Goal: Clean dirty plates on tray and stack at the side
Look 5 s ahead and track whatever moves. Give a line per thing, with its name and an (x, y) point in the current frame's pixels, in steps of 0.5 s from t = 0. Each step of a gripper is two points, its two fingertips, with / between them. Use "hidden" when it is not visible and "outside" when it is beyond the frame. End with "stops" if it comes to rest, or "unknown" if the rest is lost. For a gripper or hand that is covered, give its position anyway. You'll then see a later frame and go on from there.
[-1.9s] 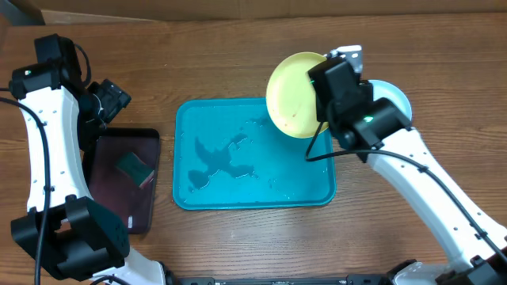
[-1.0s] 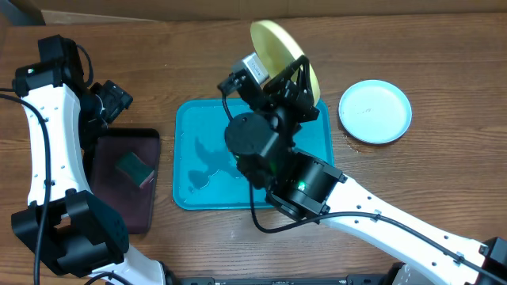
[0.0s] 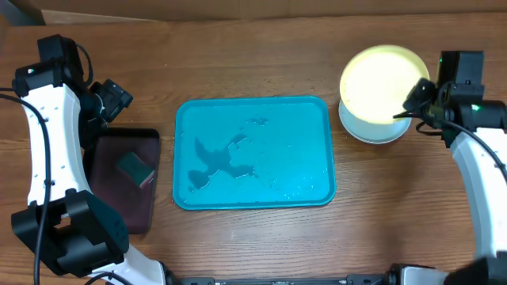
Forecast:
yellow plate: (384, 84) (378, 99) (374, 111) stops
robot's right gripper: (422, 102)/(422, 102) (420, 118)/(422, 120) (390, 118)/(409, 132) (383, 130)/(418, 150) (365, 154)/(400, 172) (364, 169)/(400, 189) (366, 159)/(403, 172) (371, 160)/(407, 165) (370, 169)/(407, 165) (368, 163)/(405, 155) (374, 157)/(411, 151)

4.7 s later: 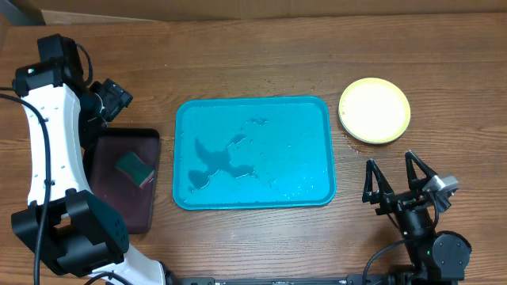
robot's left gripper: (98, 140)/(125, 107) (98, 140)/(125, 107) (98, 140)/(125, 107) (98, 140)/(125, 107) (98, 140)/(125, 107) (98, 140)/(125, 107) (99, 140)/(125, 108) (103, 157)/(132, 125) (141, 114)/(180, 98) (158, 144)/(198, 141) (158, 147)/(197, 146)

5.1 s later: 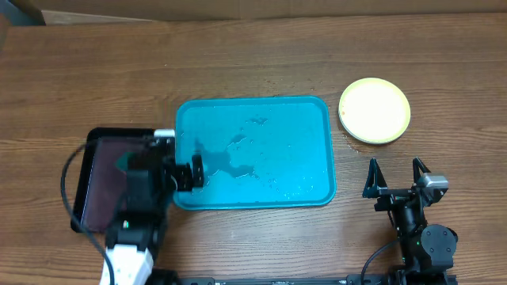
robot's left gripper: (158, 155)/(197, 154) (144, 157)/(186, 154) (138, 163)/(180, 159) (135, 170)/(177, 165) (141, 168)/(184, 167) (141, 168)/(184, 167) (134, 170)/(177, 166) stops

